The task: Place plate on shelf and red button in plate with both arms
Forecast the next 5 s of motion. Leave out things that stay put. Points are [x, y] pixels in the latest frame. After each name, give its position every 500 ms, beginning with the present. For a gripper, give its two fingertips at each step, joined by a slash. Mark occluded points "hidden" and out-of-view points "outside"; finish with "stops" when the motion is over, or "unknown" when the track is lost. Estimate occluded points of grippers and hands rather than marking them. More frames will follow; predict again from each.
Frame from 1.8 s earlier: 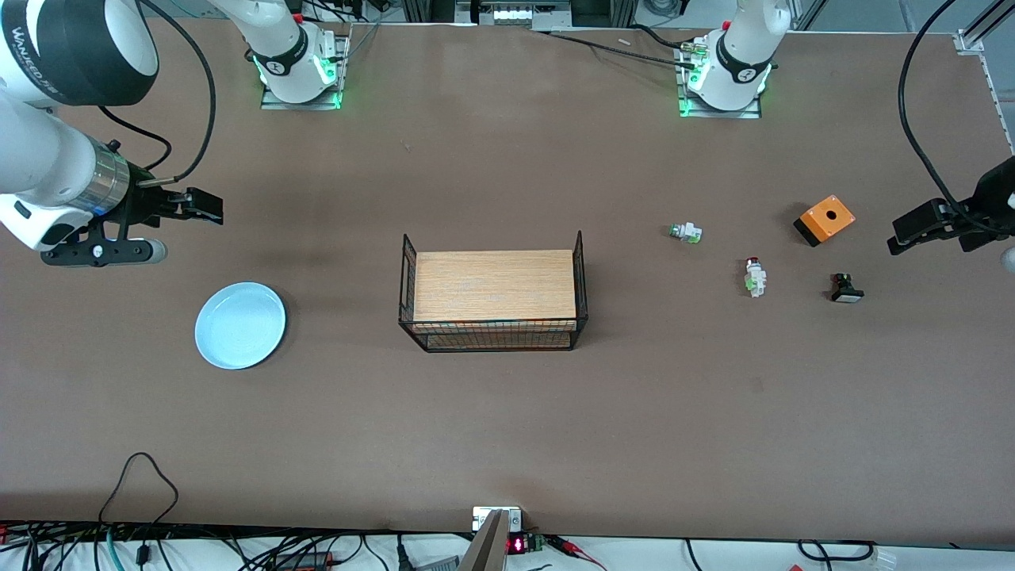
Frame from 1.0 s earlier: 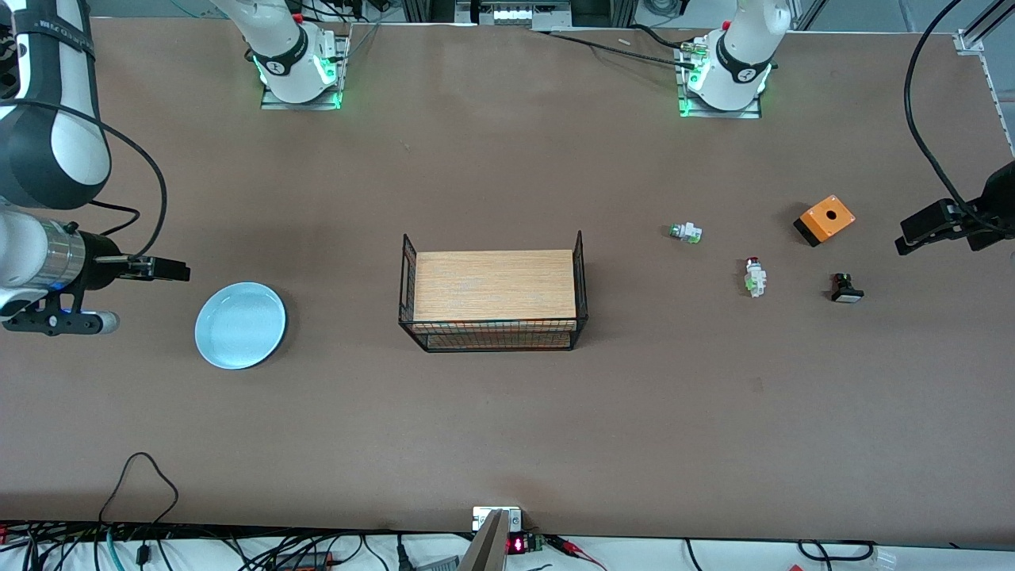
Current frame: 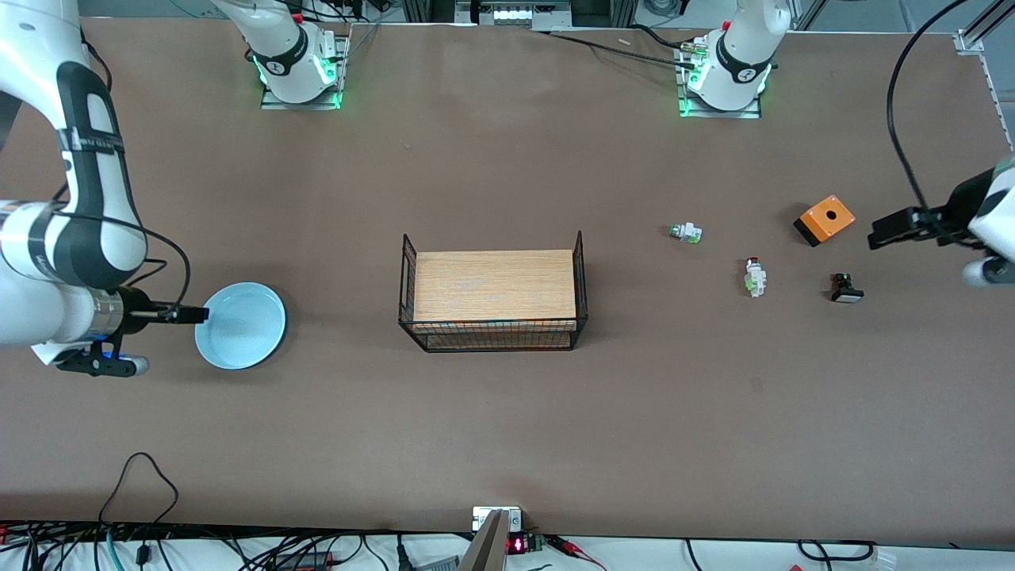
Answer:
light blue plate: [241, 325] [241, 325] [243, 326] [247, 328] [252, 330] [259, 329] [247, 312] [231, 288] [285, 264] [343, 239] [406, 234]
red button with white body: [755, 278] [755, 278] [755, 278] [755, 278] [755, 278] [755, 278] [755, 278] [753, 278] [784, 271] [817, 264] [853, 251]
robot's left gripper: [871, 244]/[934, 241] [818, 269]/[873, 268] [795, 287]/[846, 286] [770, 291]/[816, 289] [750, 282]/[792, 282] [740, 276]/[781, 277] [736, 278]/[775, 279] [745, 279]/[759, 279] [756, 283]/[771, 283] [795, 271]/[812, 271] [837, 256]/[857, 255]
robot's right gripper: [159, 308]/[204, 314] [172, 330]/[214, 333] [190, 339]/[229, 341] [186, 343]/[221, 343] [200, 340]/[213, 340] [221, 321]/[223, 321] [203, 306]/[205, 306] [184, 283]/[185, 283] [203, 238]/[205, 238] [278, 215]/[279, 216] [362, 210]/[364, 211]

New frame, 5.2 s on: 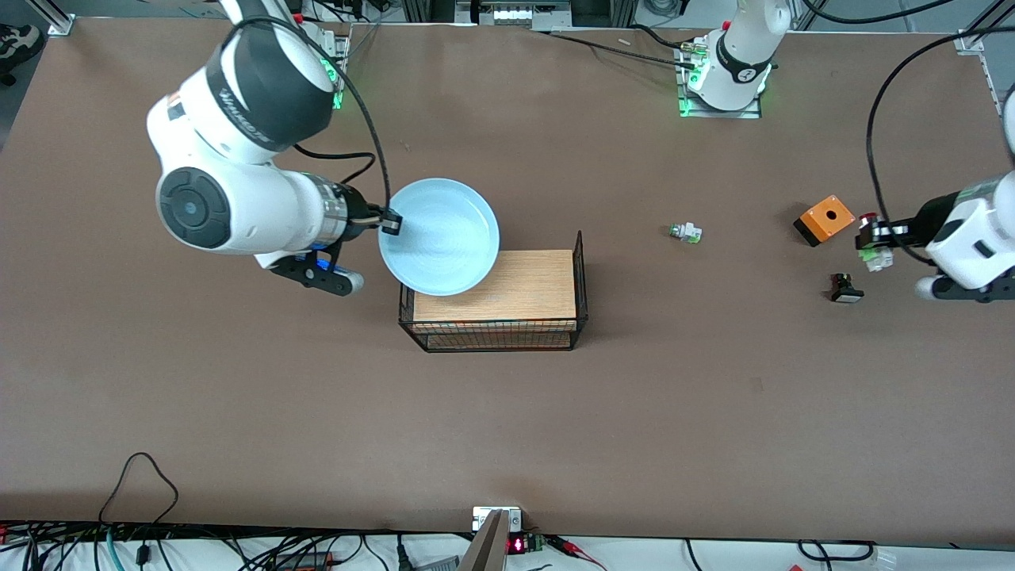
light blue plate: [439, 236] [476, 251] [496, 267] [511, 278] stops
red button with white body: [872, 243] [878, 241] [879, 241] [879, 241] [875, 241] [873, 241] [863, 242] [822, 239] [756, 230] [722, 225] hidden
robot's left gripper: [857, 244]/[878, 244] [863, 243]/[884, 243] [862, 243]/[883, 244] [862, 243]/[883, 244] [860, 243]/[880, 244] [858, 243]/[879, 244] [851, 243]/[872, 244] [812, 240]/[833, 244] [744, 225]/[764, 231] [678, 218]/[699, 222] [609, 228]/[629, 230]
robot's right gripper: [387, 214]/[388, 215] [427, 228]/[429, 229] [449, 244]/[450, 244] [466, 258]/[468, 258] [462, 261]/[470, 264] [449, 272]/[485, 284] [433, 265]/[479, 279] [351, 259]/[402, 269] [235, 275]/[290, 274] [170, 260]/[229, 257] [142, 226]/[203, 224]

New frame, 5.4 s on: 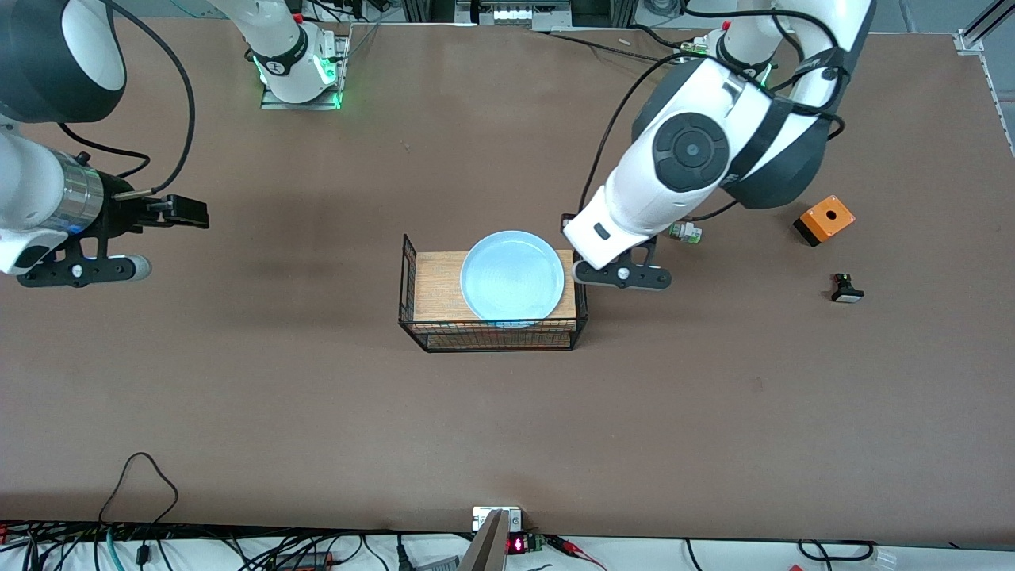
robot's left gripper: [583, 242]/[602, 244] [562, 246]/[581, 248] [543, 245]/[562, 248] [526, 255]/[544, 258] [521, 268]/[538, 271] [507, 264]/[524, 267] [502, 266]/[527, 270] [488, 266]/[537, 275] [539, 261]/[593, 266] [654, 269]/[711, 263] [760, 279]/[814, 264]
robot's right gripper: [143, 226]/[204, 222] [141, 217]/[202, 212] [139, 216]/[198, 213] [150, 186]/[208, 182] [160, 179]/[221, 172] [156, 177]/[216, 171] [155, 182]/[216, 177] [153, 189]/[214, 183] stops

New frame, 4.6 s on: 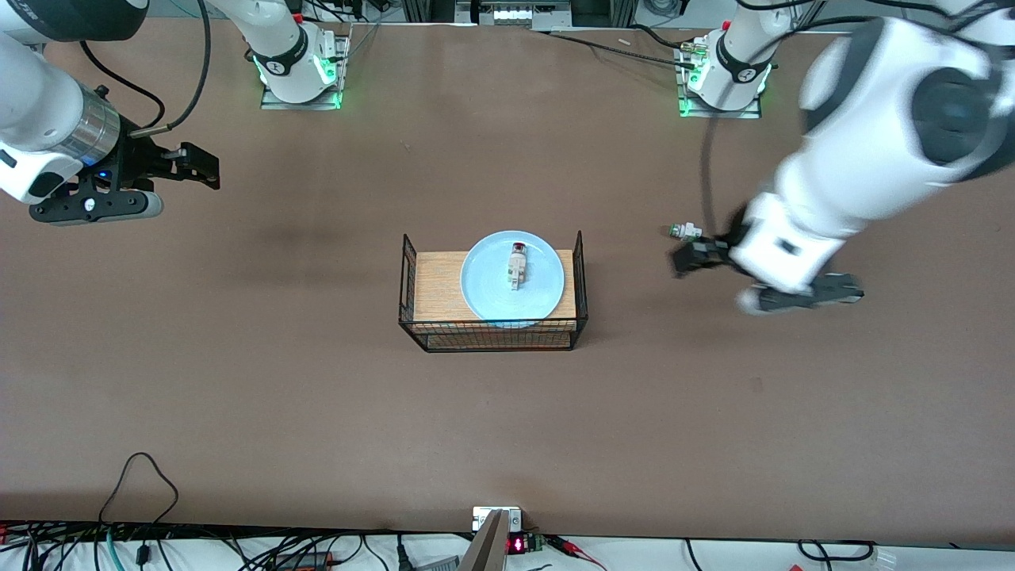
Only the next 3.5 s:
robot's left gripper: [679, 273]/[735, 264] [764, 279]/[819, 265] [823, 283]/[882, 276] [827, 283]/[889, 277] [869, 277]/[933, 268] [877, 266]/[945, 260] [874, 263]/[941, 260] [870, 240]/[934, 238]

